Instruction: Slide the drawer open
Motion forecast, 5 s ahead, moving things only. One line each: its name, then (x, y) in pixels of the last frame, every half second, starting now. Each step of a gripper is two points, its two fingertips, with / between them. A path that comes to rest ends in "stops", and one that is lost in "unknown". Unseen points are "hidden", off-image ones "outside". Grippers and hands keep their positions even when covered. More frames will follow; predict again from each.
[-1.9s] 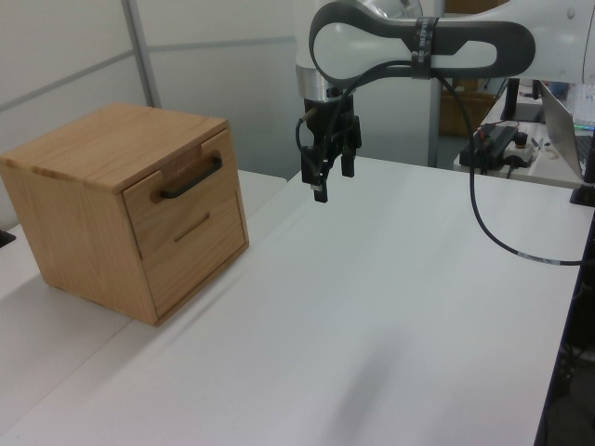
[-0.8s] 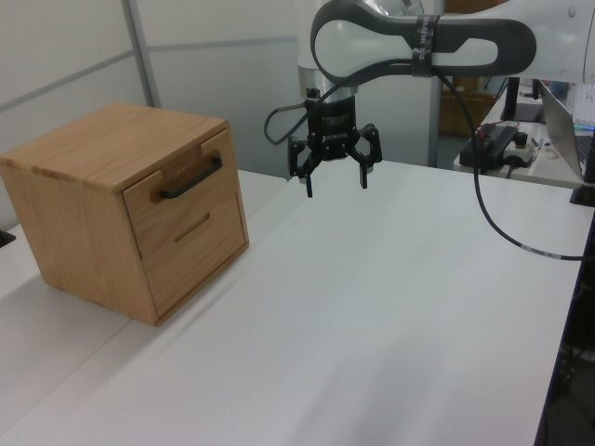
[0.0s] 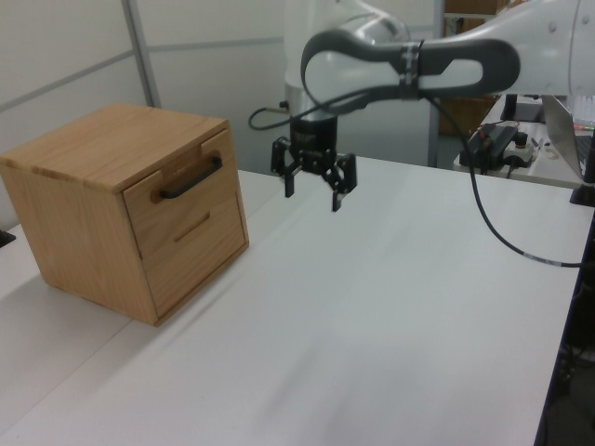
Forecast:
wooden drawer with black handle: (147, 183) (147, 183) (147, 183) (147, 183) (147, 183) (147, 183) (152, 185) (159, 187) (169, 190) (180, 193) (192, 197)
gripper: (334, 209)/(292, 196) (272, 214)/(238, 187) (237, 210)/(210, 176) (214, 204)/(194, 169) (204, 191)/(192, 167) (198, 183)/(194, 176) (202, 185)/(197, 178) (214, 189)/(209, 182) (220, 192)/(215, 185) (227, 205)/(221, 199) (250, 200)/(243, 195)

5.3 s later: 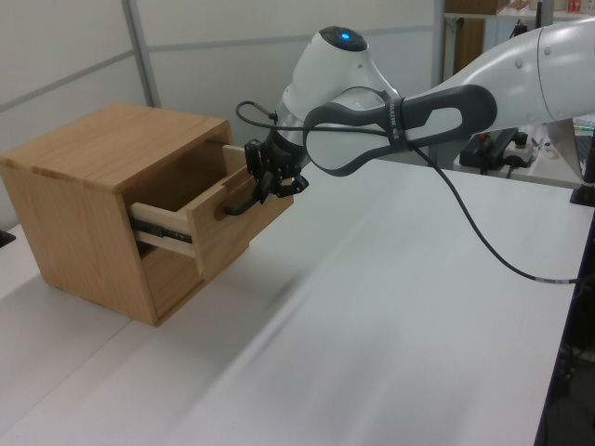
wooden drawer with black handle: (199, 199) (213, 203) (230, 208) stops
gripper: (263, 200)/(256, 195) (284, 206)/(277, 201) (308, 209)/(301, 205) (325, 208)/(305, 199) (360, 195)/(314, 184) (372, 194)/(322, 201) (372, 192)/(334, 212) (370, 192)/(344, 216) (369, 197)/(345, 222) (369, 194)/(346, 220) (360, 192)/(334, 216)

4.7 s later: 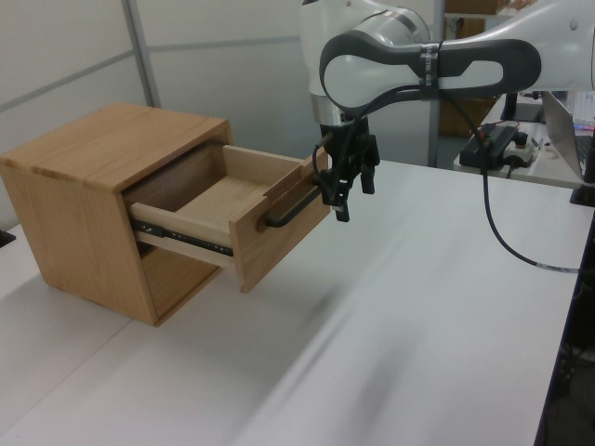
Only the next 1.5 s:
gripper: (369, 194)/(345, 220) (360, 192)/(333, 217) (354, 200)/(326, 221) (354, 200)/(326, 221)

